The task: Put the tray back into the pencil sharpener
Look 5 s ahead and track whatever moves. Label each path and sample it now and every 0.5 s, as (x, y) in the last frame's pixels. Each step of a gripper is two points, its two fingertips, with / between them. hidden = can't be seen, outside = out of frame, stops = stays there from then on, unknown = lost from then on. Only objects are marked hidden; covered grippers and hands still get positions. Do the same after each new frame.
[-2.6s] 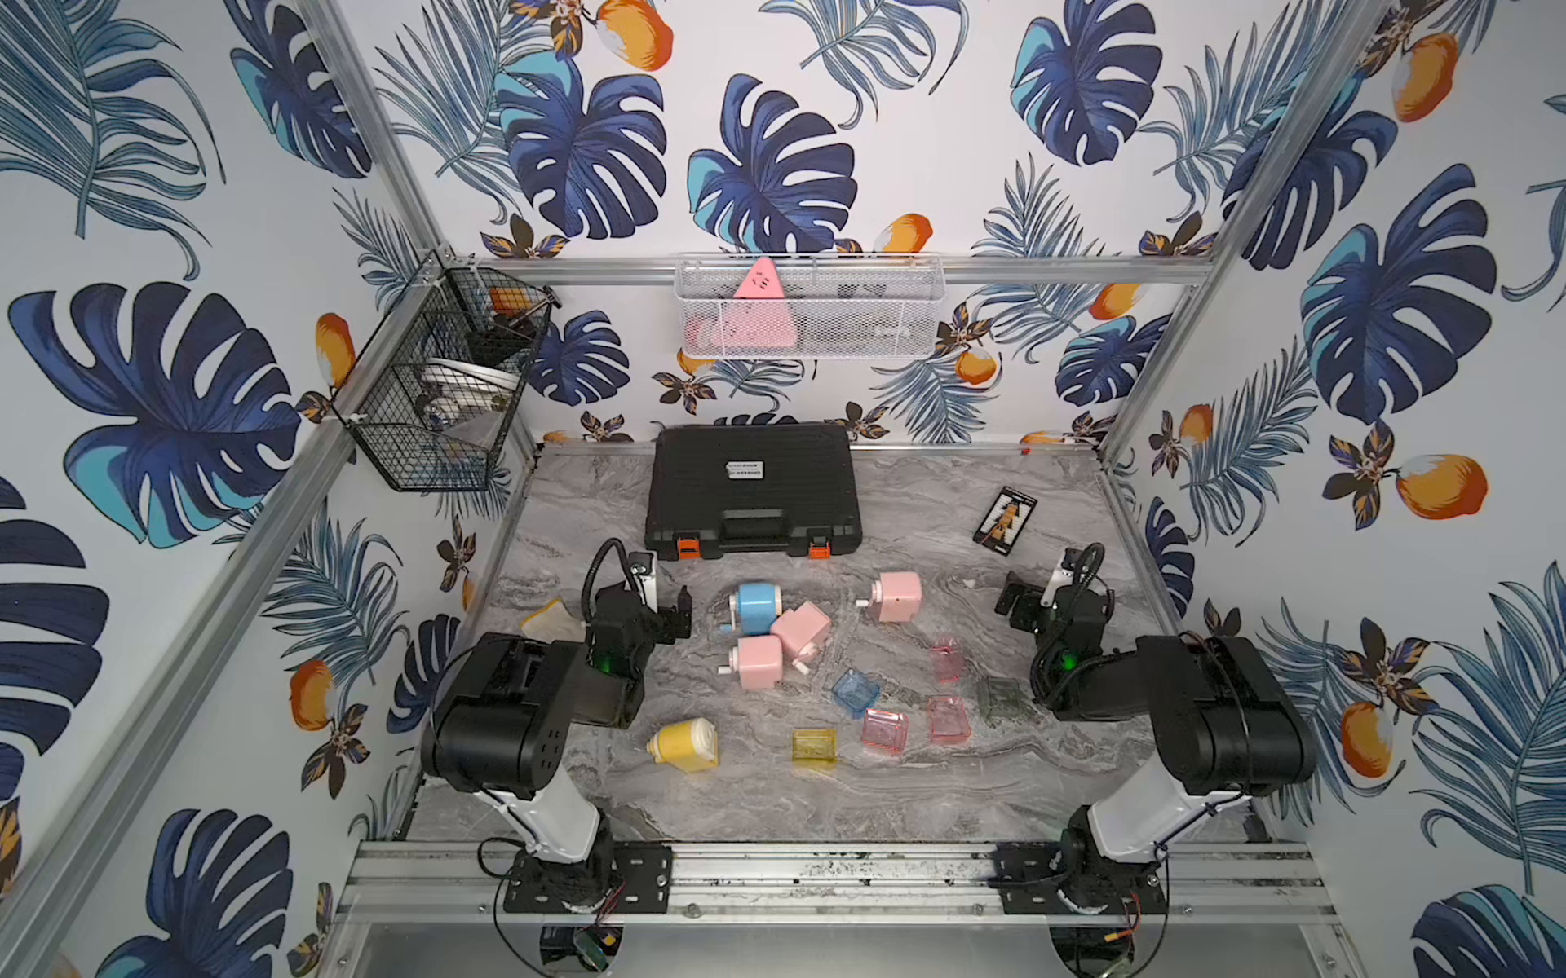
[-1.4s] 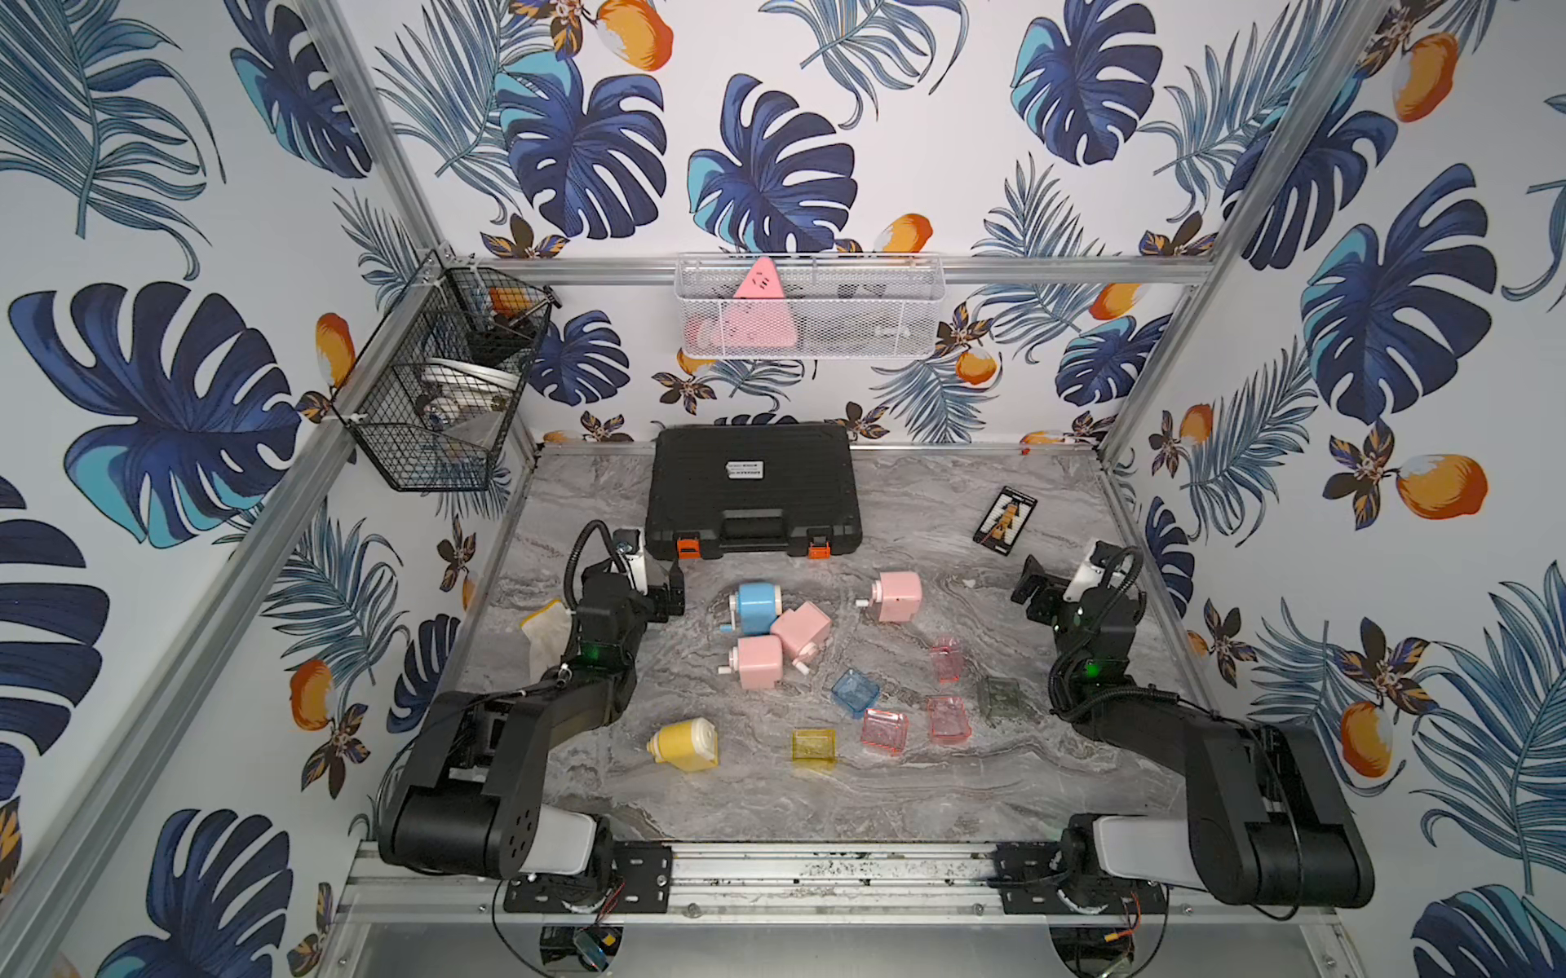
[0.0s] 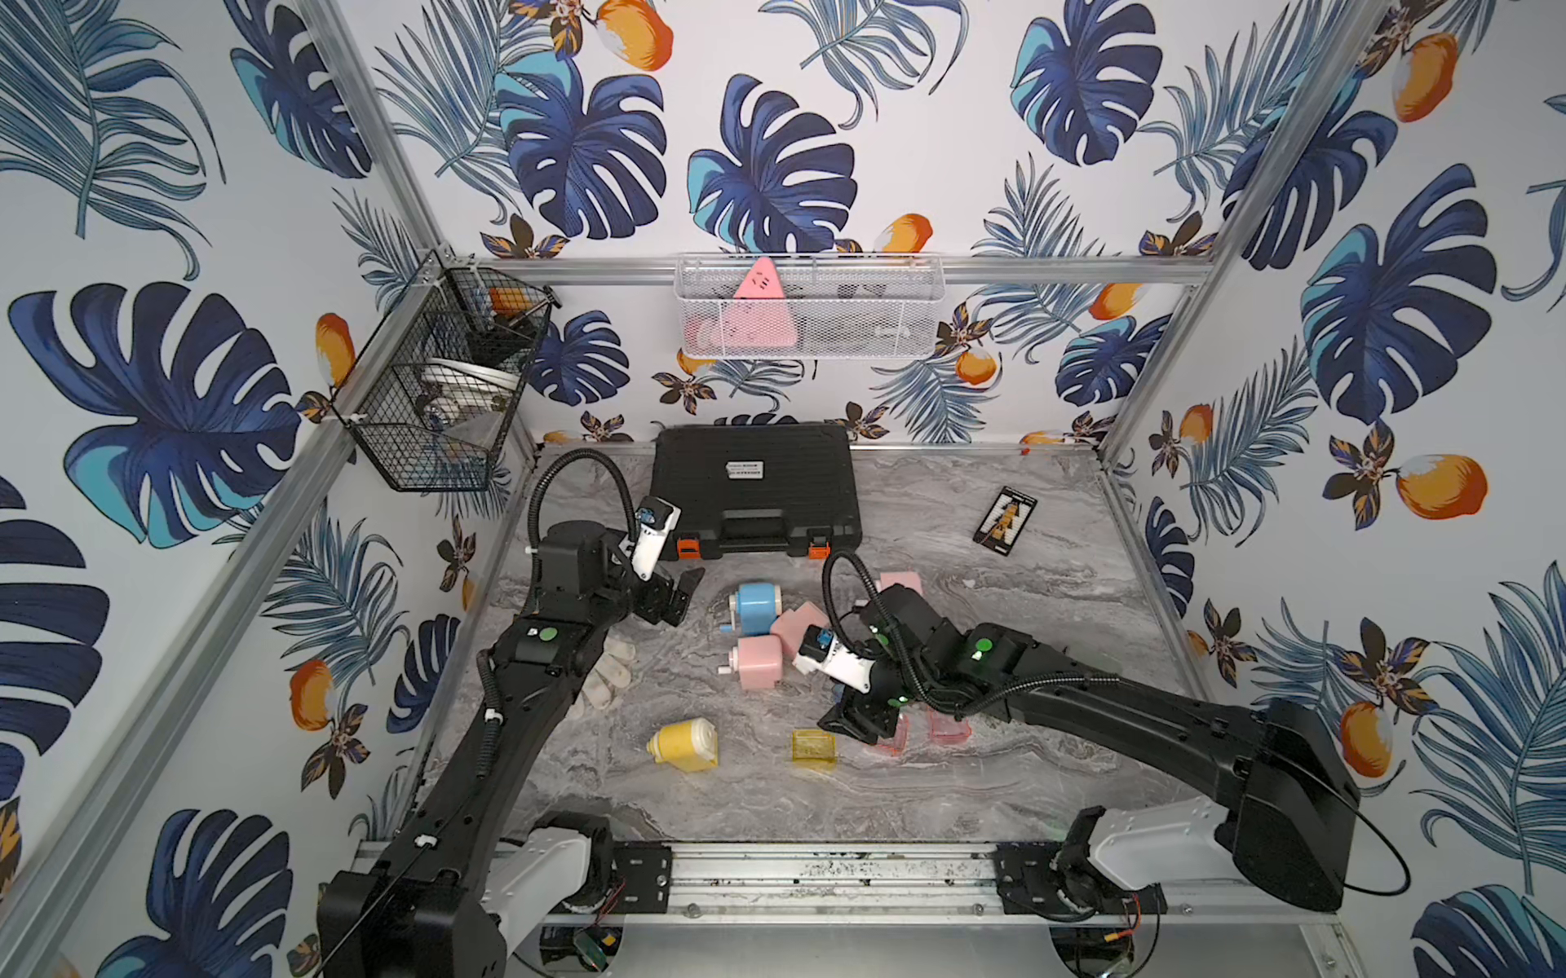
yellow pencil sharpener: (685, 743) (685, 743) (685, 743) (685, 743) (685, 743) (685, 743) (685, 743) (685, 743) (685, 743) (709, 733) (734, 731)
clear yellow tray: (812, 746) (812, 746) (812, 746) (815, 748) (831, 760) stops
robot's left gripper: (647, 539)/(702, 572) (645, 543)/(699, 577) (631, 545)/(683, 589) (631, 573)/(670, 634) (646, 652)/(665, 722) (661, 706)/(668, 769) (672, 721)/(674, 778) (687, 718)/(687, 769) (689, 731)/(688, 769) (709, 720)/(705, 756) (743, 712)/(738, 748)
robot's right gripper: (820, 726)/(832, 683) (811, 774)/(814, 748) (811, 777)/(812, 761) (812, 772)/(812, 768) (839, 789)/(840, 768) (818, 748)/(828, 713) (835, 712)/(855, 680) (840, 713)/(863, 680) (852, 712)/(877, 681) (865, 705)/(893, 682) (902, 701)/(930, 701)

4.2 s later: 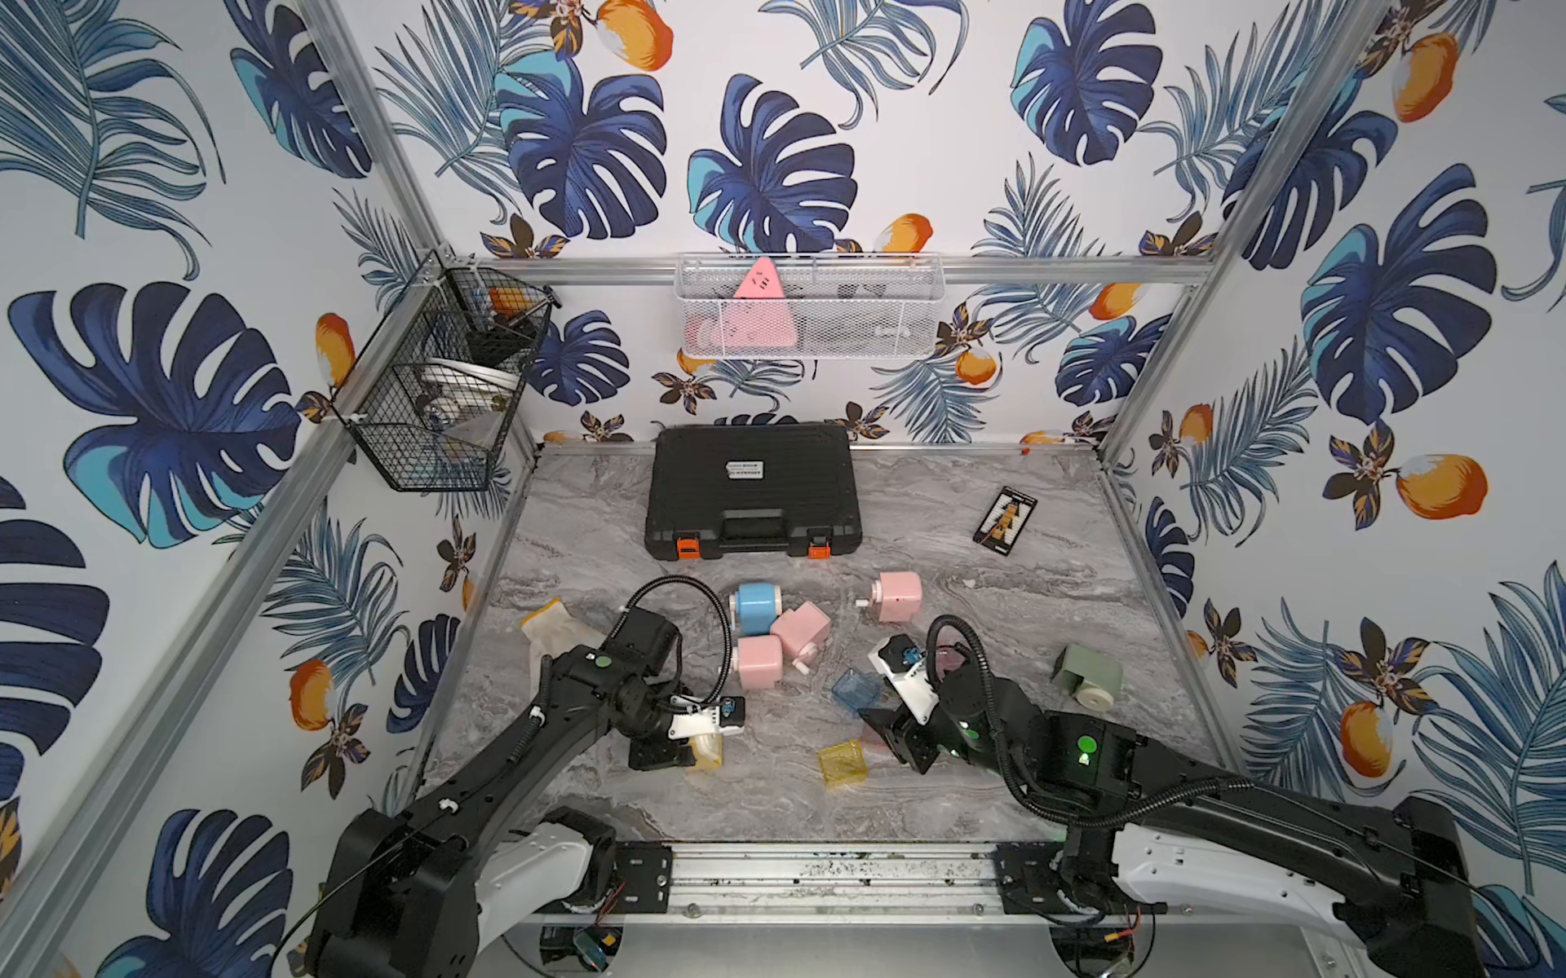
yellow pencil sharpener: (692, 741) (724, 726) (742, 736) (757, 748) (769, 761) (777, 768) stops
robot's left gripper: (694, 729)/(692, 764) (726, 712)/(723, 748) (747, 721)/(743, 757) (749, 733)/(748, 771) (767, 746)/(770, 784) stops
robot's right gripper: (860, 711)/(885, 683) (876, 695)/(907, 685) (932, 687)/(955, 692) (899, 733)/(917, 740) (865, 744)/(877, 751) (864, 756)/(875, 762) (860, 760)/(873, 766) (854, 760)/(867, 765) (838, 761)/(851, 766) stops

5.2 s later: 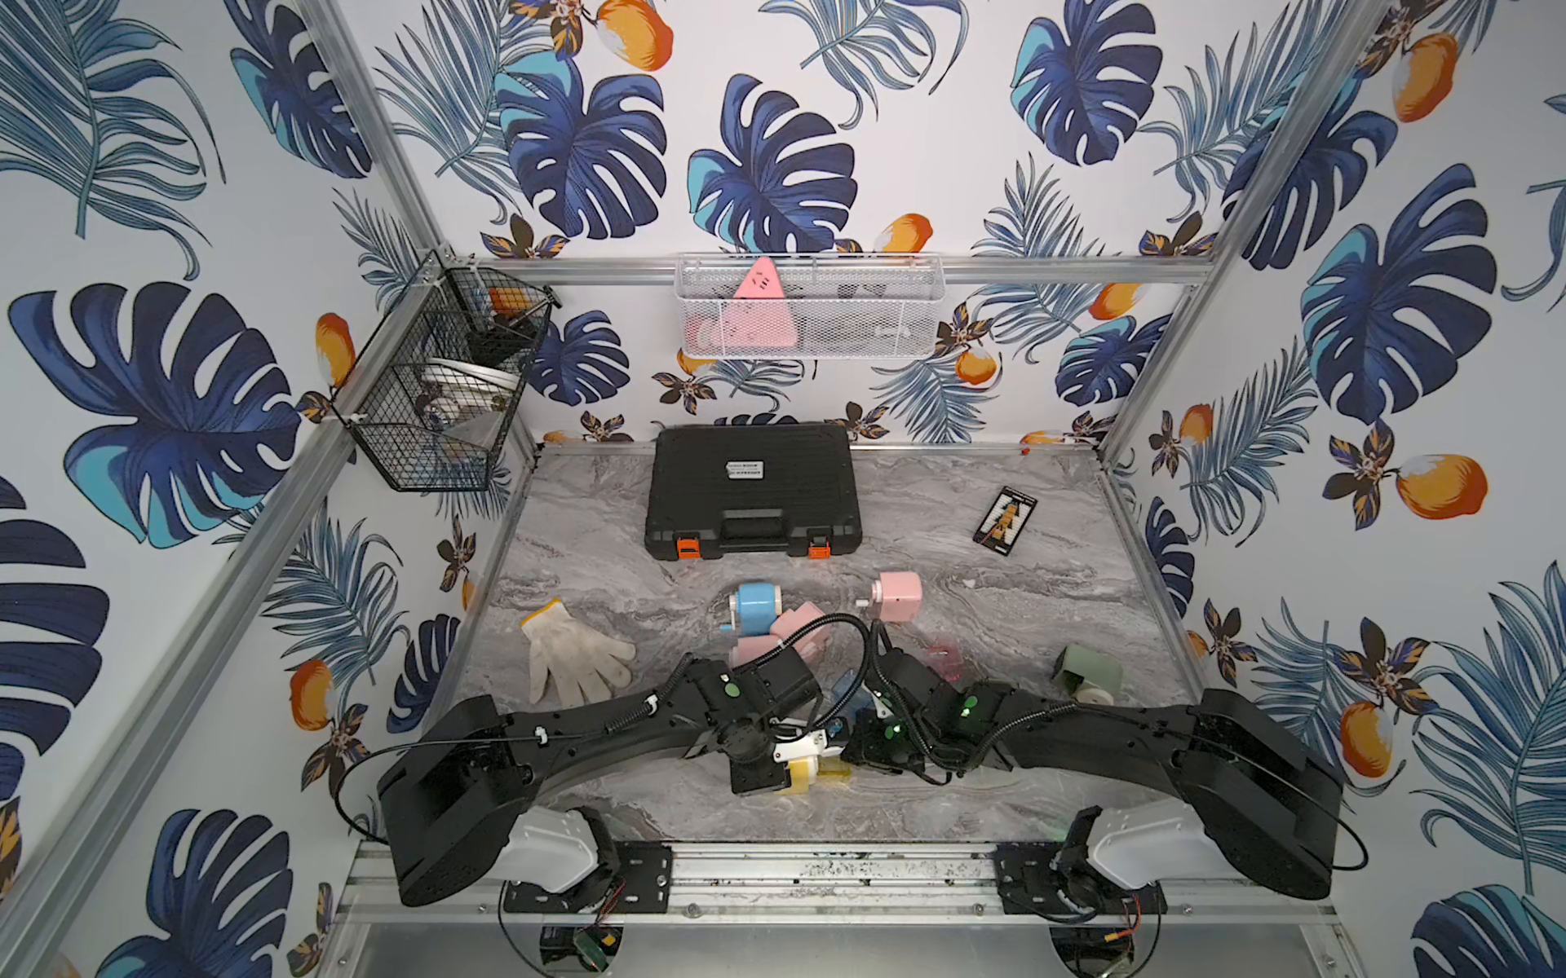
robot's right gripper: (841, 757)/(849, 758) (845, 760)/(852, 761) (840, 764)/(846, 765) (835, 766)/(845, 768) (842, 765)/(848, 766) (837, 767)/(844, 768) (828, 763)/(837, 766) (820, 751)/(834, 756) (842, 764)/(844, 764) (824, 764)/(825, 764) (812, 766)/(813, 767)

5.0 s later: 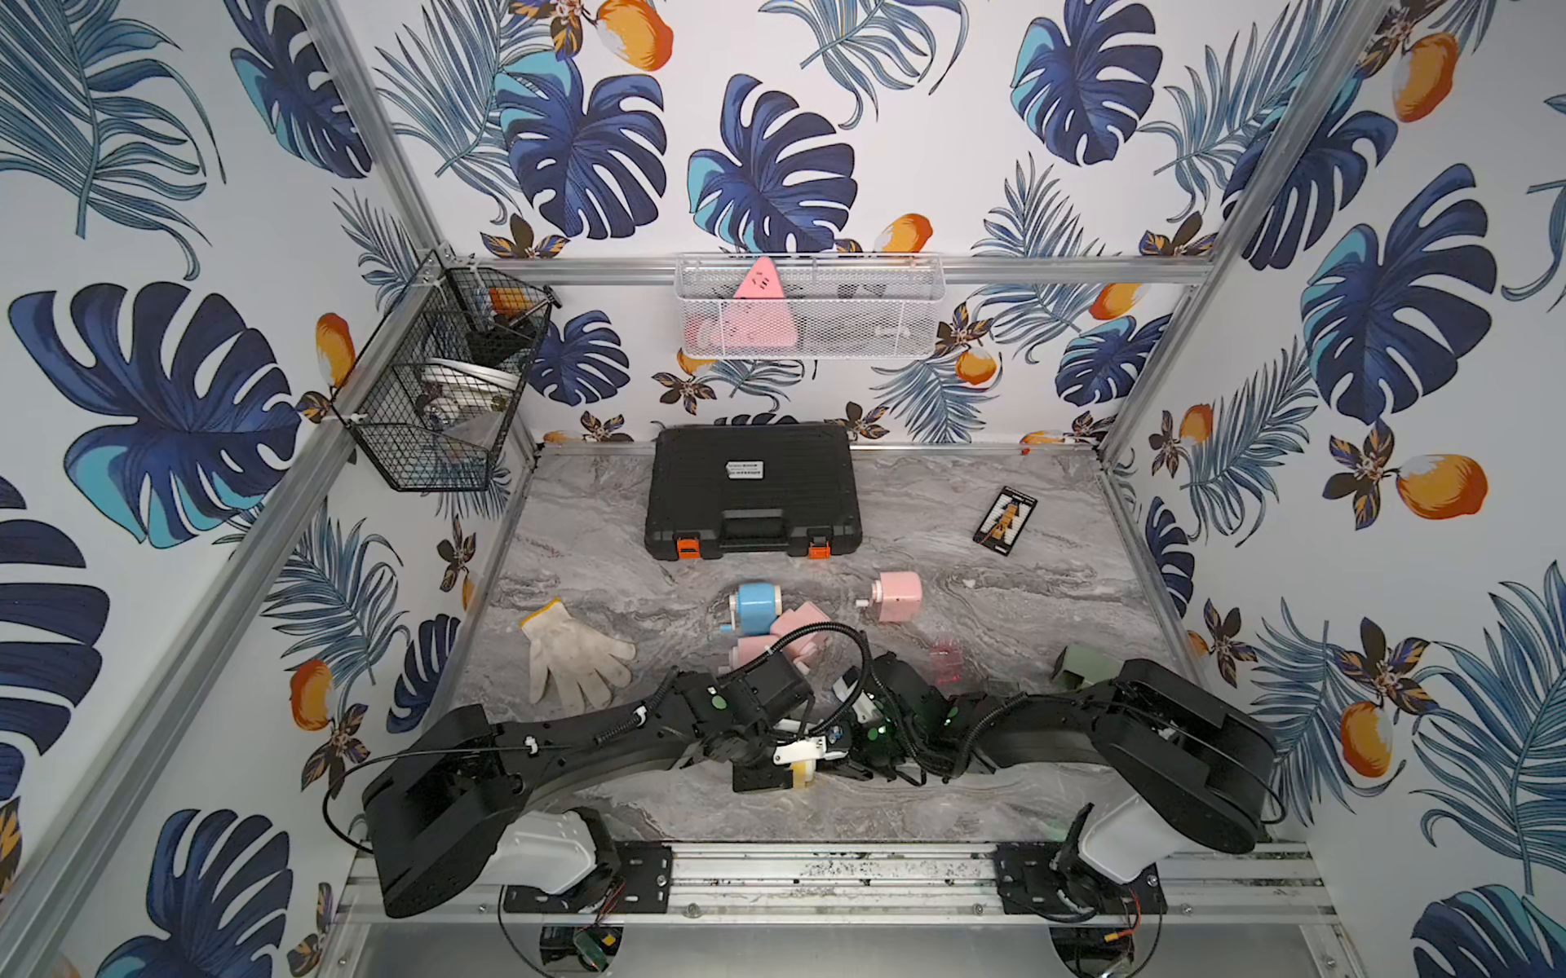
yellow pencil sharpener: (790, 768) (790, 768) (790, 768) (783, 758) (767, 686) (725, 614) (679, 589) stops
robot's left gripper: (785, 748)/(786, 785) (785, 748)/(786, 785) (785, 748)/(786, 784) (779, 739)/(781, 775) (771, 686)/(783, 721) (698, 612)/(725, 632) (661, 574)/(692, 583) (652, 576)/(681, 579) (659, 584)/(688, 585) (650, 587)/(696, 588) (641, 555)/(692, 555)
robot's right gripper: (812, 766)/(813, 767) (809, 766)/(812, 767) (816, 756)/(825, 759) (846, 726)/(857, 730) (882, 698)/(893, 703) (886, 686)/(897, 689) stops

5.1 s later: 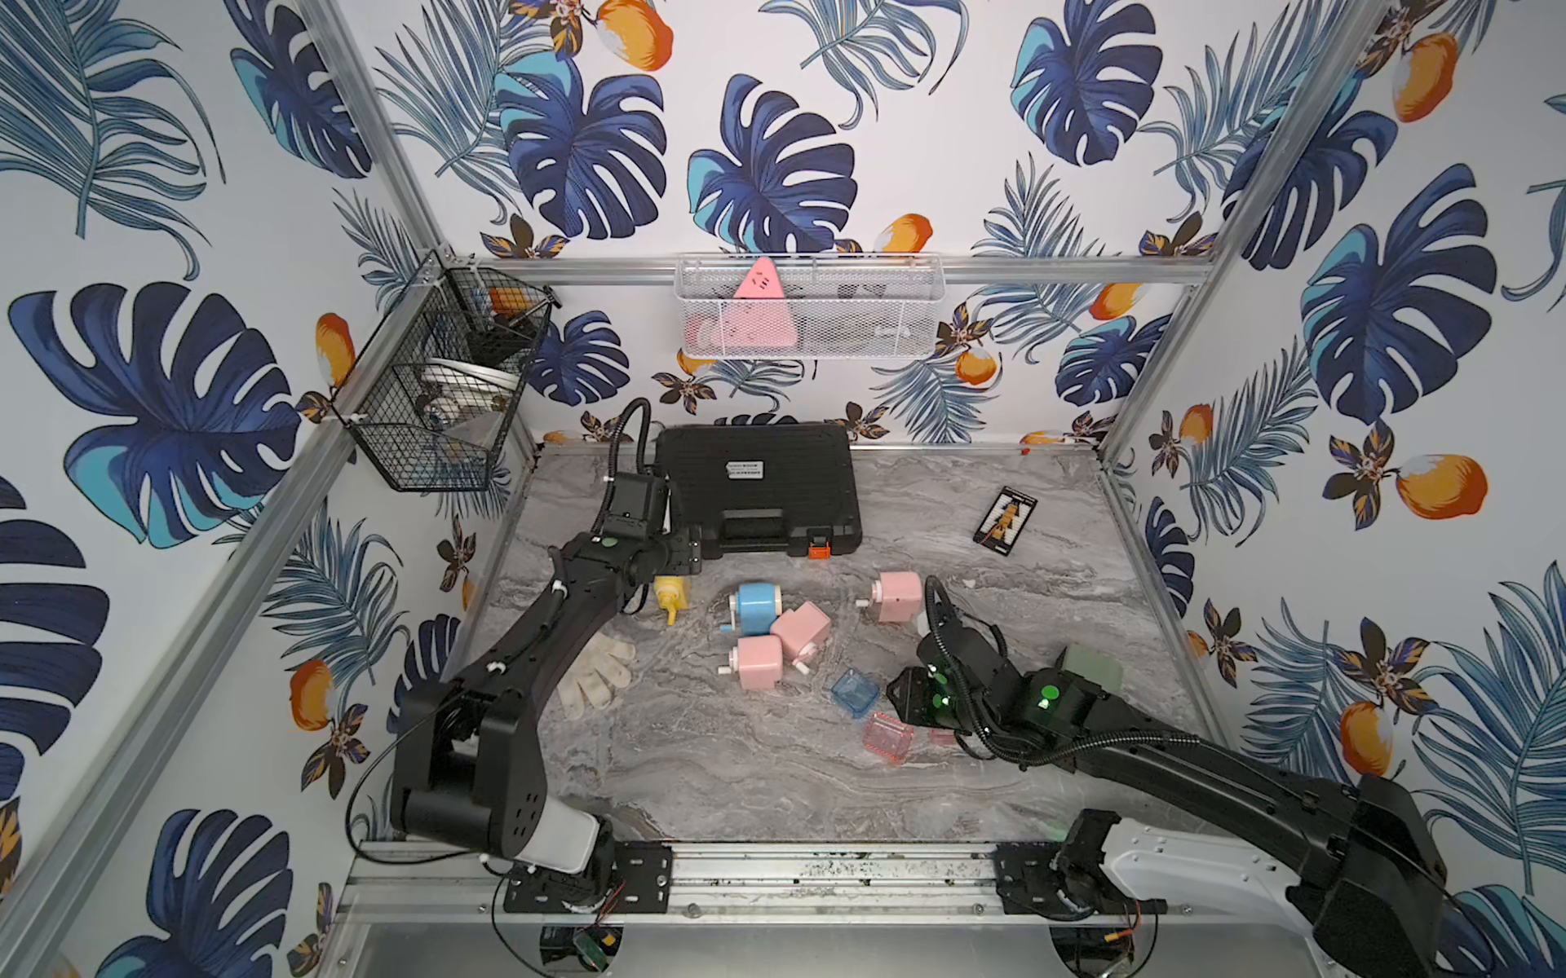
clear pink tray: (888, 736) hidden hidden hidden hidden hidden hidden hidden (861, 758) stops
robot's left gripper: (643, 545)/(693, 545) (663, 534)/(708, 537) (664, 530)/(707, 534) (664, 530)/(705, 534) (663, 528)/(703, 532) (661, 526)/(701, 530) (664, 525)/(707, 531) (672, 526)/(714, 535) (675, 527)/(716, 536) (675, 528)/(717, 537) (690, 541)/(733, 559)
robot's right gripper: (887, 690)/(905, 692) (861, 744)/(887, 735) (865, 764)/(885, 755) (863, 769)/(867, 767) (853, 764)/(856, 762) (840, 729)/(842, 727) (859, 774)/(859, 770) (871, 784)/(871, 781) (868, 780)/(867, 777) (867, 788)/(865, 767) (837, 743)/(843, 721)

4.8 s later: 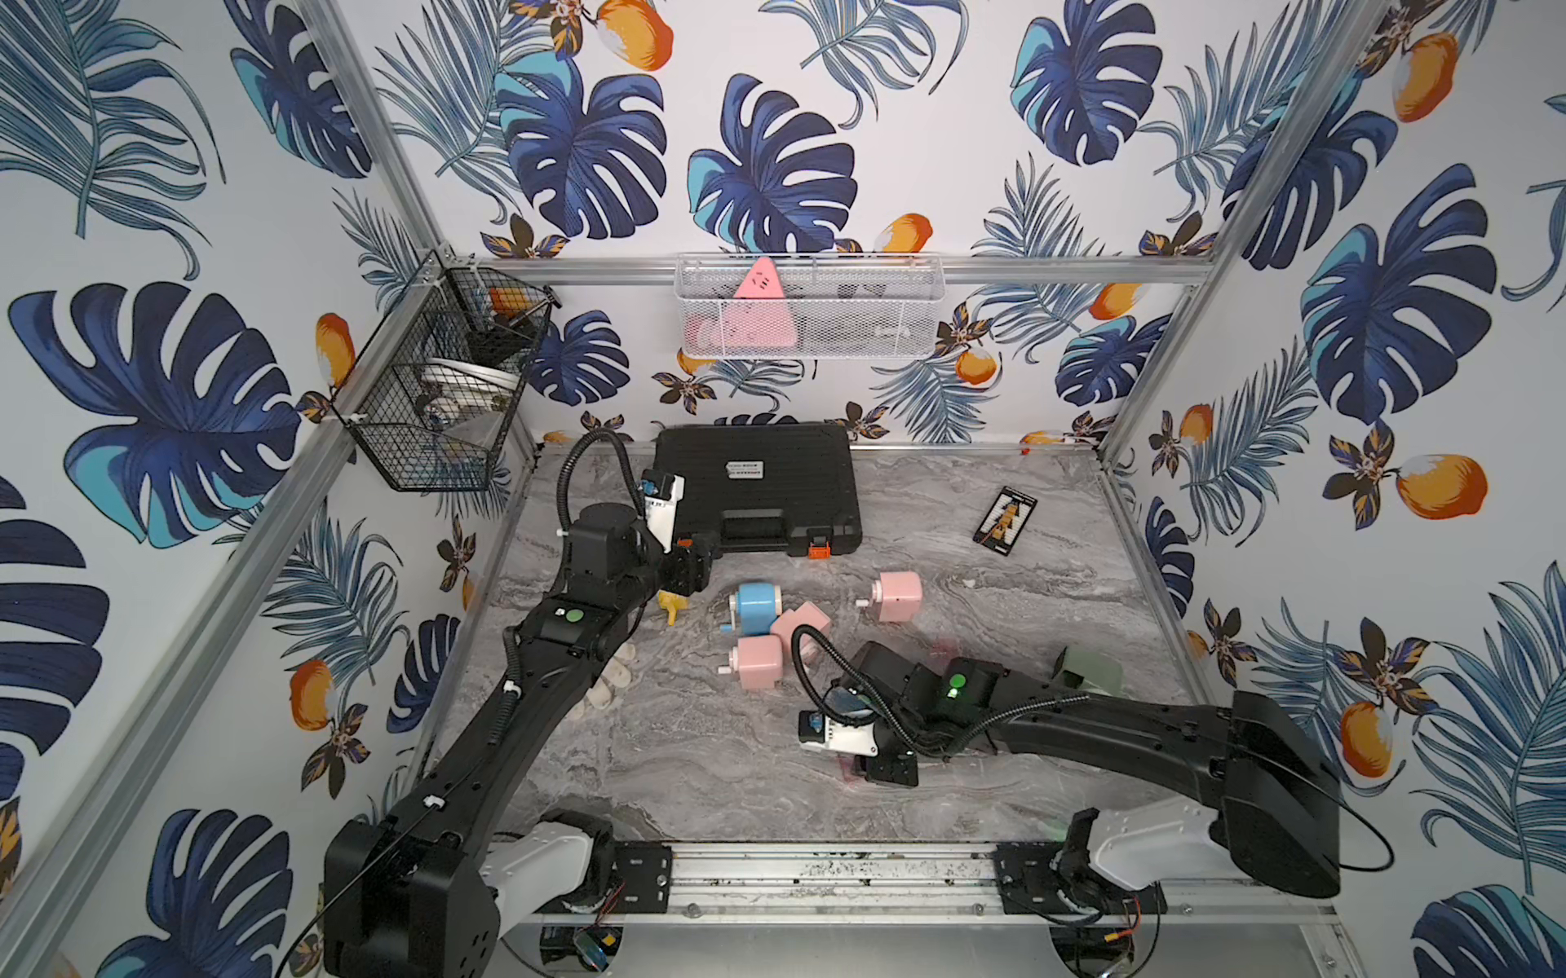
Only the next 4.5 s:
pink pencil sharpener: (756, 660) (756, 660) (756, 660) (756, 660) (756, 660) (756, 660) (756, 665) (759, 675) (772, 695) (788, 737)
robot's left gripper: (677, 529)/(719, 539) (706, 563)/(742, 600) (737, 640)/(747, 699) (754, 635)/(760, 692) (761, 629)/(767, 684) (760, 637)/(765, 686) (756, 648)/(761, 690) (754, 654)/(758, 690) (773, 674)/(774, 714) (786, 718)/(788, 759)
robot's right gripper: (854, 772)/(854, 748) (835, 707)/(852, 692) (869, 700)/(889, 694) (879, 697)/(899, 691) (875, 704)/(895, 698) (875, 707)/(895, 701) (871, 714)/(890, 708) (874, 711)/(892, 705) (900, 701)/(912, 703) (881, 735)/(895, 737)

